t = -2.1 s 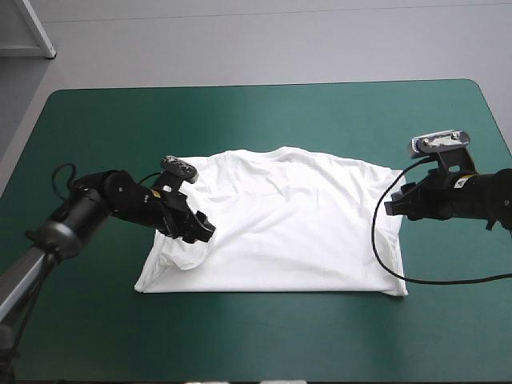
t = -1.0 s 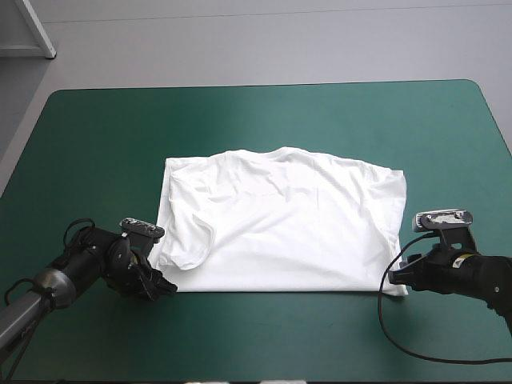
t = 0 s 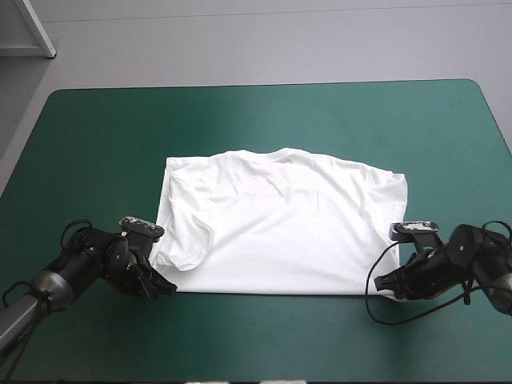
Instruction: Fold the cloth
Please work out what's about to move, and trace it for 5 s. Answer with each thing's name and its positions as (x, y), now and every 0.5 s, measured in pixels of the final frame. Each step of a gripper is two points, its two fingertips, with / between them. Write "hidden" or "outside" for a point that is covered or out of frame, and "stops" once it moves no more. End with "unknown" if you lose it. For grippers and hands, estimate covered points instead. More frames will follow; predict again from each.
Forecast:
white cloth: (278, 225) (278, 238) (284, 212) (285, 208) (285, 205) (286, 203) stops
left gripper: (175, 288)/(170, 291) (158, 295)/(154, 298) (175, 219)/(172, 225) (185, 194)/(180, 199) (195, 172)/(188, 177) (207, 156)/(198, 160) (237, 176)/(231, 181) (268, 197)/(263, 201) (279, 203)/(275, 208) stops
right gripper: (377, 280)/(378, 287) (391, 300)/(392, 308) (397, 246)/(398, 254) (391, 216)/(392, 224) (384, 189)/(386, 197) (379, 167)/(381, 174) (396, 181)/(390, 190) (412, 195)/(398, 205) (407, 203)/(395, 214) (388, 208)/(384, 215) (383, 195)/(383, 202)

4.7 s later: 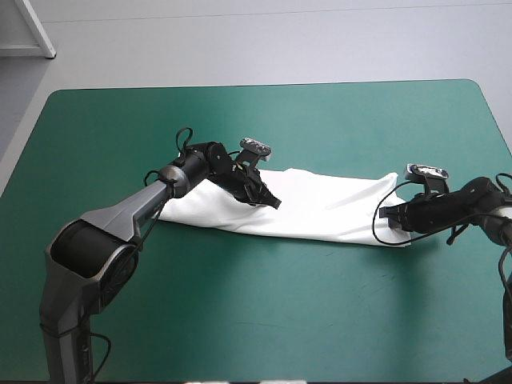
white cloth: (286, 203) (285, 199) (262, 197) (243, 197) (224, 197) (210, 198) (202, 199) (196, 202) stops
left gripper: (281, 202)/(277, 208) (280, 198)/(276, 204) (241, 147)/(235, 153) (201, 136)/(196, 143) (161, 126)/(157, 132) (143, 125)/(139, 132) (145, 123)/(142, 131) (139, 109)/(137, 117) (128, 106)/(126, 115) (127, 116)/(125, 127) (128, 122)/(126, 133)
right gripper: (382, 209)/(381, 215) (382, 188)/(383, 195) (341, 173)/(343, 181) (275, 179)/(278, 187) (209, 186)/(212, 193) (168, 186)/(173, 193) (160, 186)/(165, 194) (167, 176)/(159, 194) (252, 110)/(244, 132) (313, 170)/(316, 182) (280, 186)/(277, 198)

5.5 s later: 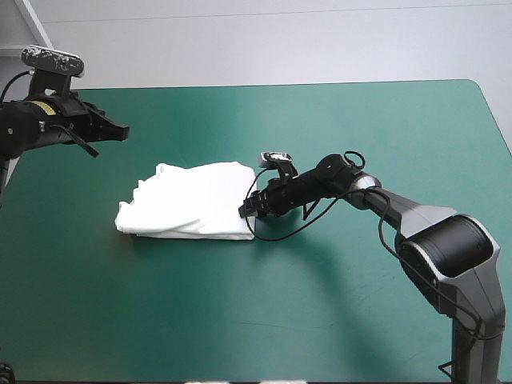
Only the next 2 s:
white cloth: (194, 202) (218, 199) (331, 192) (397, 191) (413, 196)
left gripper: (129, 128)/(126, 139) (130, 128)/(127, 140) (130, 128)/(127, 140) (130, 128)/(128, 140) (108, 120)/(106, 133)
right gripper: (248, 201)/(241, 214) (266, 197)/(267, 205) (370, 175)/(371, 182) (431, 164)/(432, 172) (421, 147)/(417, 159)

